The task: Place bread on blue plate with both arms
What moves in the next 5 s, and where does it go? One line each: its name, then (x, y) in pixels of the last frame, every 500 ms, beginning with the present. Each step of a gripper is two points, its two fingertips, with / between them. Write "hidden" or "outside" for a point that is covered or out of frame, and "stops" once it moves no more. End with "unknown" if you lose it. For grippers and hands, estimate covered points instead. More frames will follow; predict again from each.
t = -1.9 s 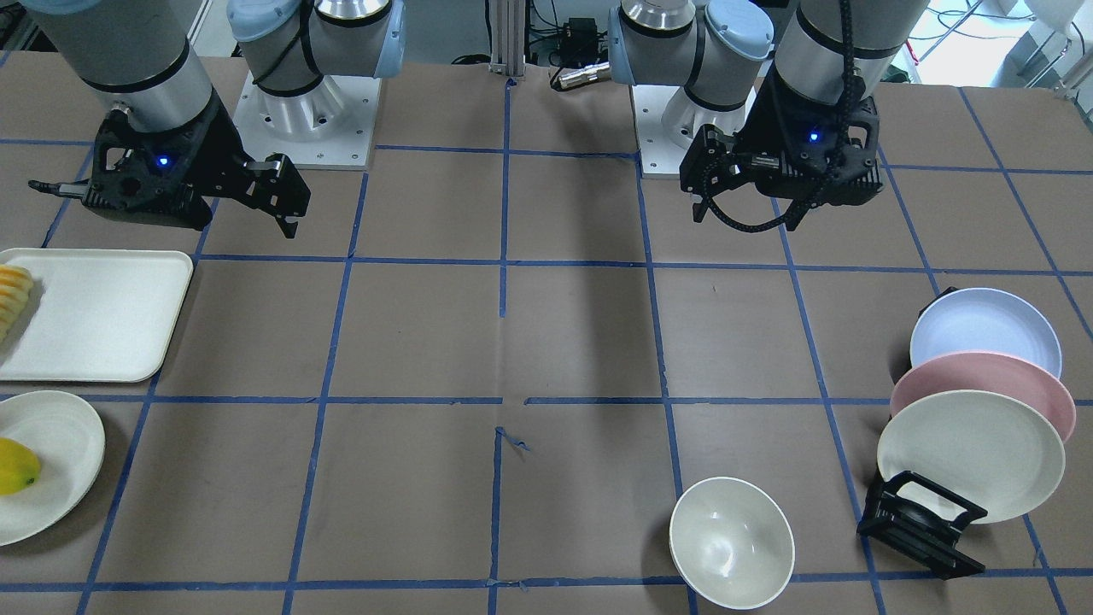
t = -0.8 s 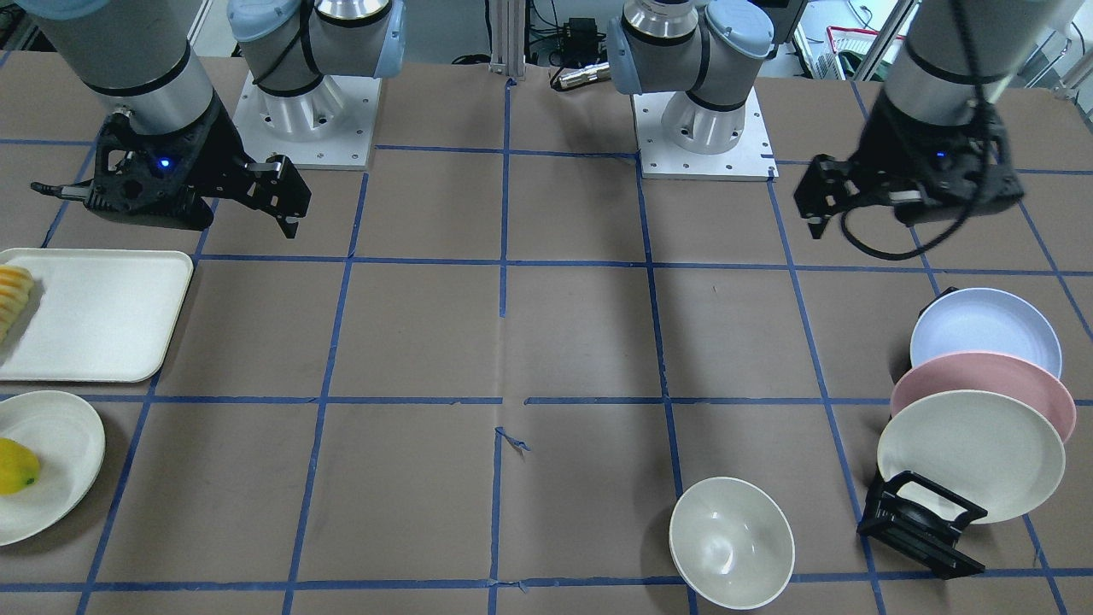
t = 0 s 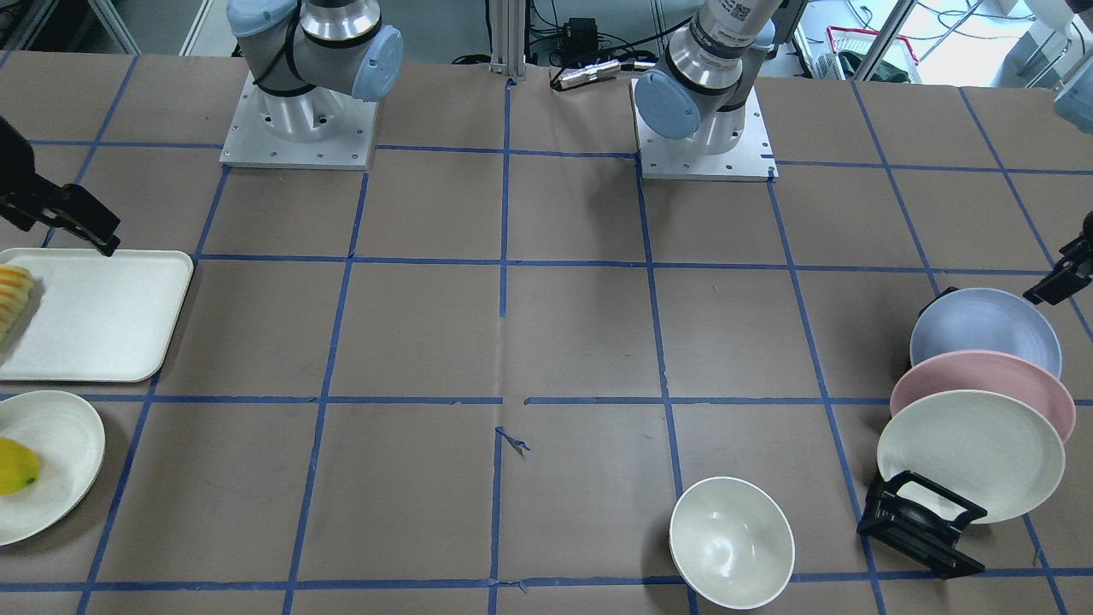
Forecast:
blue plate: (985, 337) (985, 337) (985, 337) (985, 337) (985, 337) (985, 339) (992, 338) (1018, 323) (1021, 263) (991, 223) (807, 280)
robot's left gripper: (1065, 257)/(1032, 297) (1060, 286)/(1032, 326) (1025, 294)/(1001, 327) (1019, 300)/(1004, 321) (1019, 308)/(1010, 319) (1024, 314)/(1022, 317) (1030, 317)/(1030, 317) (1065, 285)/(1065, 285) outside (1030, 181)/(1030, 181) (838, 271)/(838, 271)
robot's right gripper: (116, 249)/(41, 225) (41, 259)/outside outside outside outside (4, 327)/outside (16, 324)/outside outside outside outside outside

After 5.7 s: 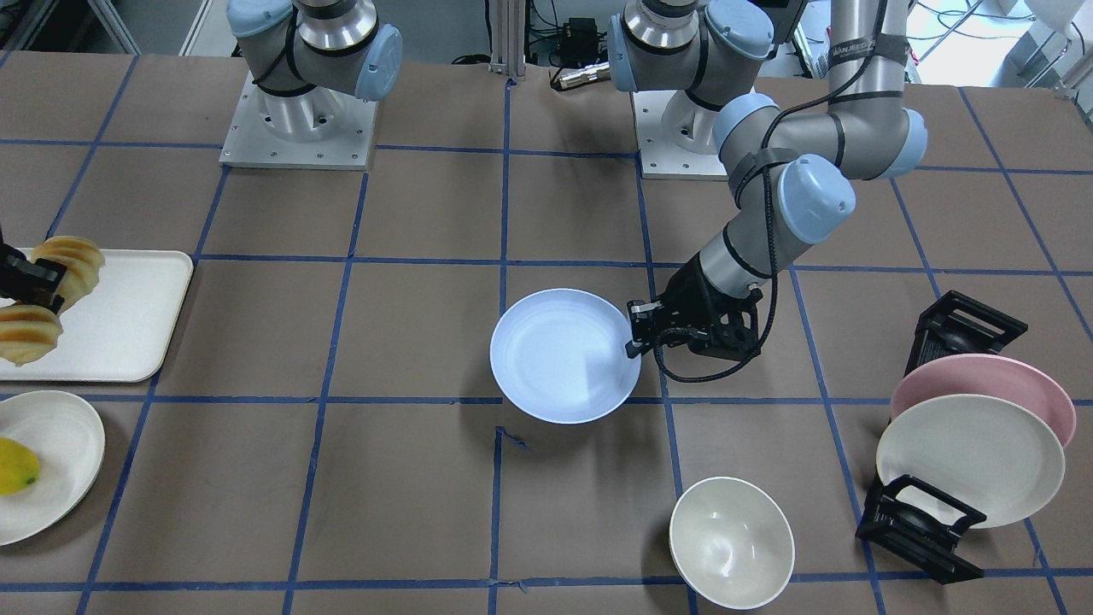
blue plate: (565, 355) (535, 362) (516, 366) stops
ridged golden bread: (46, 301) (150, 316) (247, 332) (330, 347) (413, 362) (475, 373) (492, 374) (510, 375) stops
robot's left gripper: (633, 351)/(633, 351) (583, 359)/(583, 359) (593, 372)/(575, 369) (671, 373)/(609, 364) (774, 300)/(697, 297) (794, 242)/(711, 238) (795, 233)/(713, 228) stops
robot's right gripper: (60, 307)/(50, 305) (153, 323)/(143, 321) (270, 345)/(261, 343) (380, 368)/(372, 366) (450, 370)/(442, 367) (495, 374)/(488, 372) (524, 366)/(517, 365) (527, 368)/(514, 366) (544, 383)/(495, 374) (526, 384)/(463, 373) (399, 341)/(326, 331)

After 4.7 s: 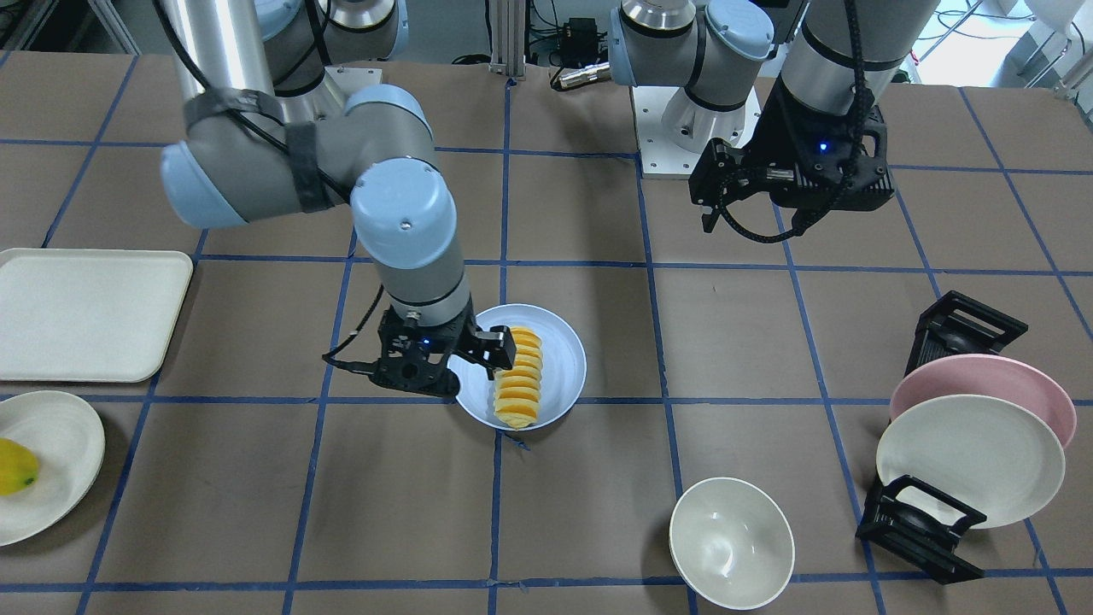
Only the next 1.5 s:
robot's right gripper: (490, 373)/(424, 362) (345, 315)/(269, 304) (293, 263)/(213, 246) (291, 252)/(211, 235)

